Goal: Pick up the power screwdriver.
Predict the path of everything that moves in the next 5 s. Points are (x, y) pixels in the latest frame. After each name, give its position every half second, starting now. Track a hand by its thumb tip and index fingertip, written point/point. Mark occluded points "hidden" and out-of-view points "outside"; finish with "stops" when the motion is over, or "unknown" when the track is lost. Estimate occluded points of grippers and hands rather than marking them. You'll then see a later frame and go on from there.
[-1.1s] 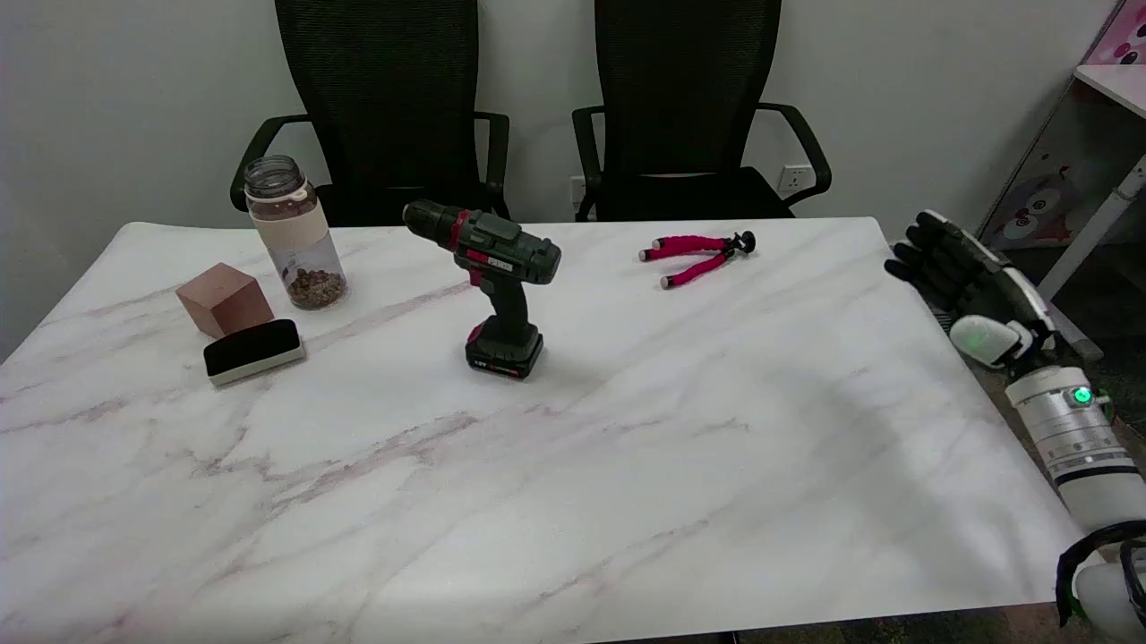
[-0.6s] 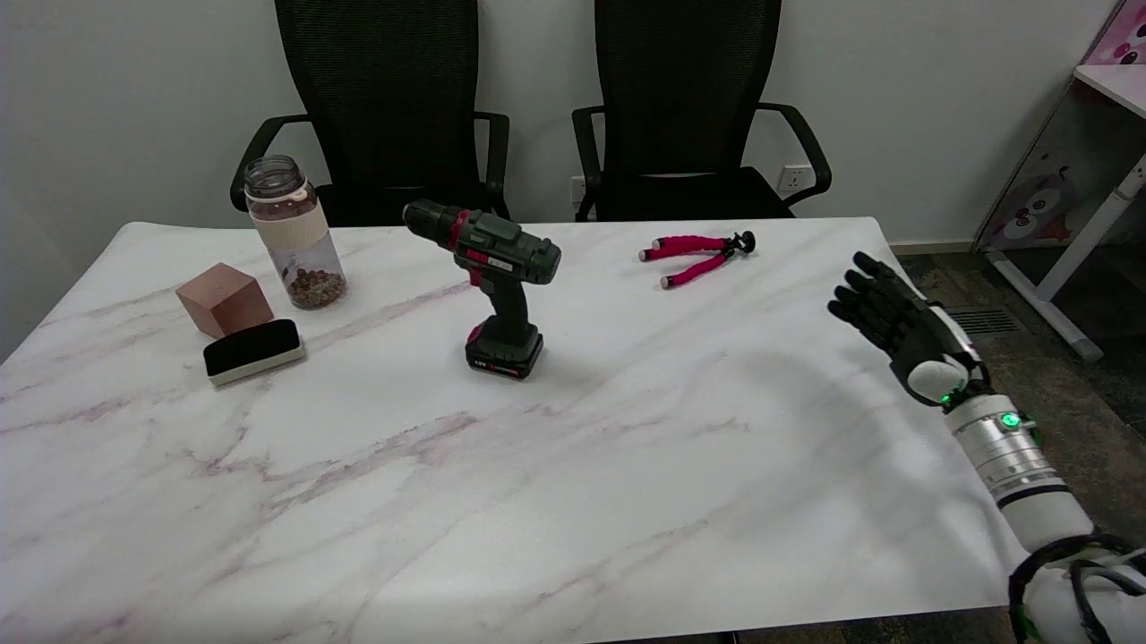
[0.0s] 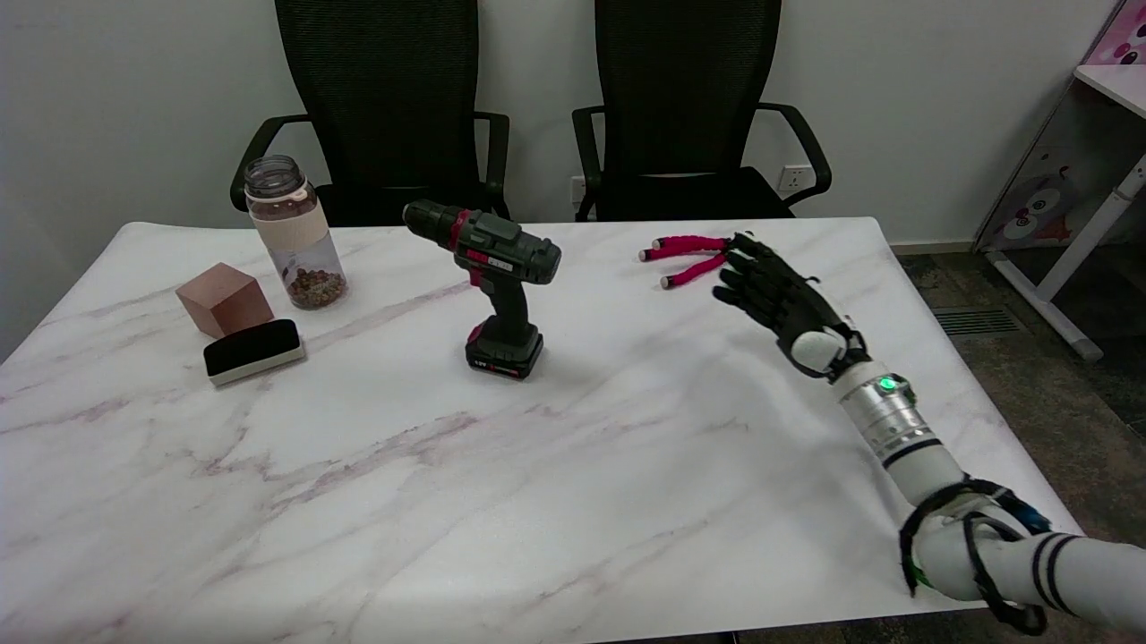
five-fingered robot hand: (795, 351)/(738, 238) (703, 336)/(650, 227) (618, 326)/(571, 222) (565, 335)/(533, 239) (533, 342)/(510, 248) (513, 337)/(496, 250) (494, 326)/(488, 253) (474, 316)/(481, 259) (467, 310)/(478, 265) (471, 308)/(476, 270) (474, 303)/(477, 275)

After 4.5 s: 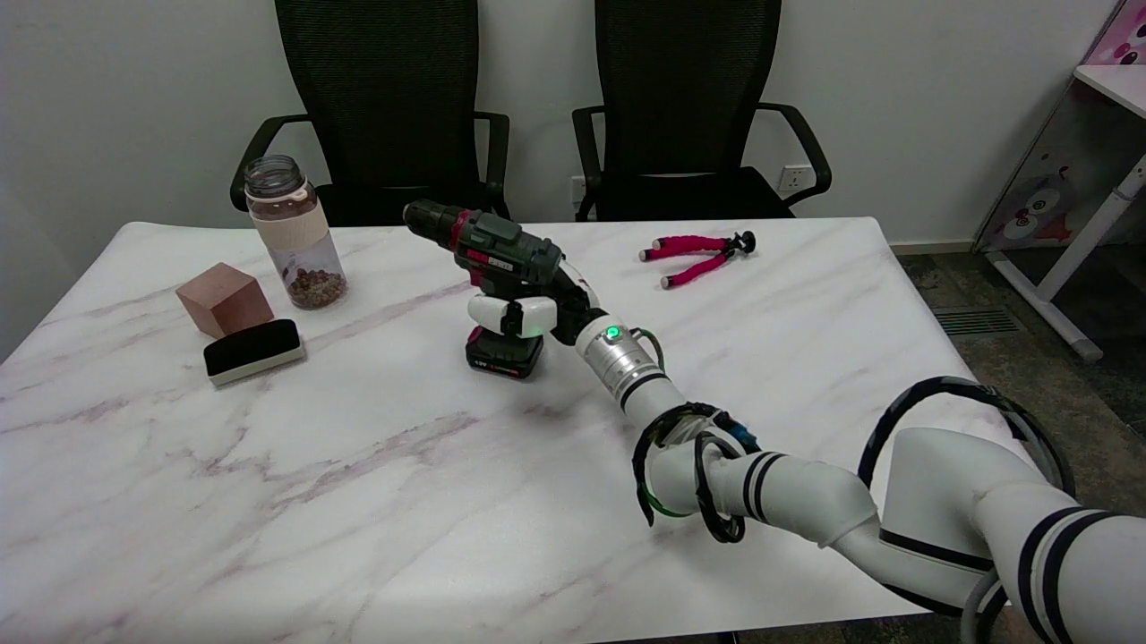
dark green and red power screwdriver: (491, 284) (496, 286) (503, 287) (510, 290) (510, 290) (505, 286) (488, 252) (474, 215) (474, 169) (477, 136) (478, 123)
five-fingered robot hand: (471, 308)/(476, 270) (474, 303)/(477, 275) (481, 305)/(476, 281) (492, 317)/(471, 292) (500, 333)/(467, 292) (498, 333)/(453, 286) (484, 303)/(434, 254) (472, 271)/(418, 219) (472, 232)/(414, 174) (473, 204)/(415, 142) (473, 193)/(415, 131)

